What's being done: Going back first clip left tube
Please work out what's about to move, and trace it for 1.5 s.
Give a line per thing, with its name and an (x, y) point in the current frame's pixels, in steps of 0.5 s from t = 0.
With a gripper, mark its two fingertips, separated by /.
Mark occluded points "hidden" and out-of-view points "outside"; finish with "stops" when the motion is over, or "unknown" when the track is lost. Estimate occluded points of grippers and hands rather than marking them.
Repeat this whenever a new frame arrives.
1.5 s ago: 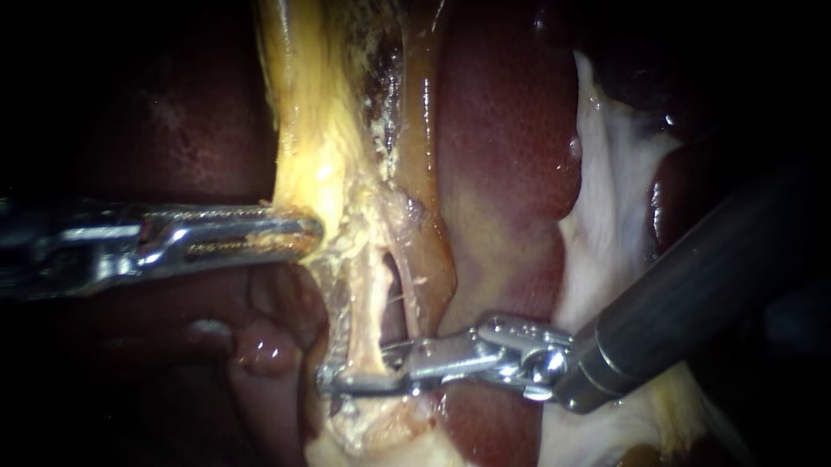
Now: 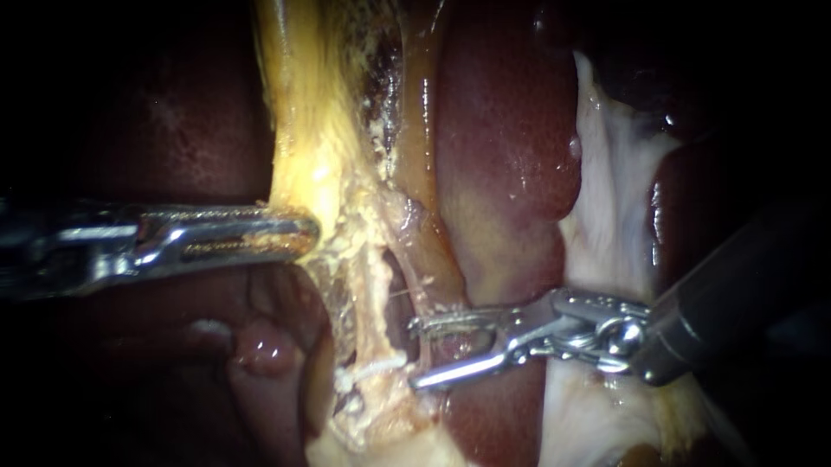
yellow gallbladder: (313, 125) (317, 122) (341, 118) (365, 117)
pale cystic duct tube: (371, 313) (373, 311) (385, 311) (397, 311)
left gripper: (318, 226)/(314, 249) (323, 224)/(319, 246) (350, 218)/(346, 240) (377, 215)/(373, 237)
right gripper: (412, 326)/(415, 384) (455, 269)/(467, 340) (487, 231)/(494, 314) (486, 228)/(492, 314)

